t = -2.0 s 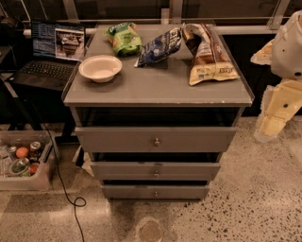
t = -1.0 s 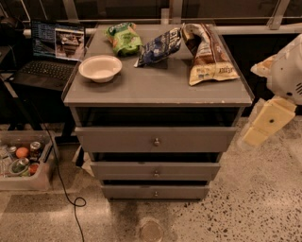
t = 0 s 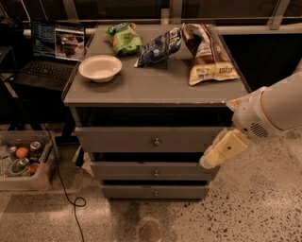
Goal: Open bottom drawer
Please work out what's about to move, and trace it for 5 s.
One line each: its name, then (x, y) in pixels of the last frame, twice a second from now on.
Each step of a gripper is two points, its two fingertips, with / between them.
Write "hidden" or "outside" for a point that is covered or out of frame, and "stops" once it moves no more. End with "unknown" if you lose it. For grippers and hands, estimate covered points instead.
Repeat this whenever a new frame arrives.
robot gripper with yellow fingers: (227, 104)/(203, 164) (226, 104)/(202, 166) (222, 120)/(197, 179) (216, 140)/(191, 194) (211, 156)/(187, 203) (209, 162)/(186, 206) (211, 164)/(188, 209) (211, 169)/(190, 213) (209, 169)/(185, 209) (205, 172)/(183, 205) (199, 178)/(187, 198)

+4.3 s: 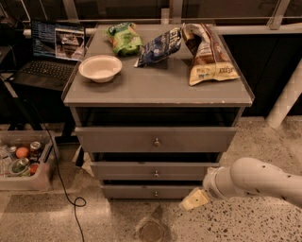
robot gripper with yellow fingers: (207, 170)/(182, 207) (201, 176)/(185, 200) (195, 182)/(189, 194) (191, 187)/(191, 189) (189, 189)/(189, 192) (187, 194)/(187, 196) (186, 199)/(187, 201) (185, 203)/(186, 206) (188, 206)/(188, 209) (187, 201)/(188, 204) (188, 198)/(188, 201)

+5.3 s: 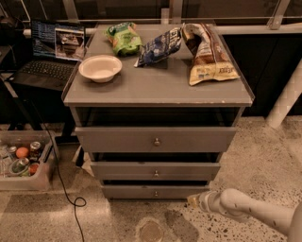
robot gripper with yellow fingers: (188, 198)/(188, 201) (185, 197)/(186, 200) (184, 194)/(185, 198) (183, 193)/(184, 196) (184, 193)/(185, 196) (184, 191)/(185, 194) (184, 190)/(185, 193) (186, 190)/(186, 193) (187, 189)/(188, 192) (186, 187)/(186, 189) (185, 185)/(186, 187)

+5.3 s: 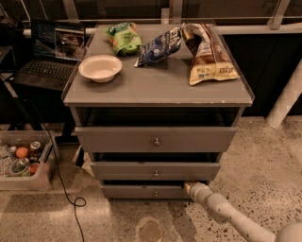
gray wooden drawer: (155, 190) (155, 190) (155, 190) (155, 190) (155, 190) (155, 192) (154, 194) (154, 194) (154, 195) stops
robot gripper with yellow fingers: (185, 183)/(185, 186) (185, 183)/(185, 186) (184, 183)/(184, 186) (184, 183)/(184, 186) (183, 184)/(183, 186) (183, 185)/(183, 187) (185, 187)/(186, 190) (185, 187)/(186, 190) (184, 188)/(184, 190) (184, 189)/(185, 192) (184, 192)/(184, 195)

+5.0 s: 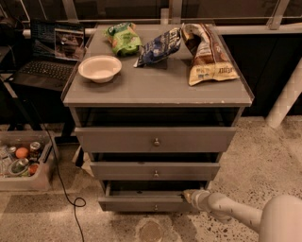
gray wooden drawer: (154, 197) (154, 199) (154, 201) (154, 202) (154, 203) (154, 204) (154, 204) (154, 206) (154, 209) stops
robot gripper with yellow fingers: (184, 192)/(184, 195) (187, 196)/(188, 199) (188, 199)/(189, 202) (189, 201)/(190, 203) (188, 202)/(189, 205) (187, 204)/(188, 207) (186, 205)/(187, 207) (189, 207)/(189, 210) (190, 211)/(191, 214) (191, 213)/(192, 216) (193, 209)/(194, 212)

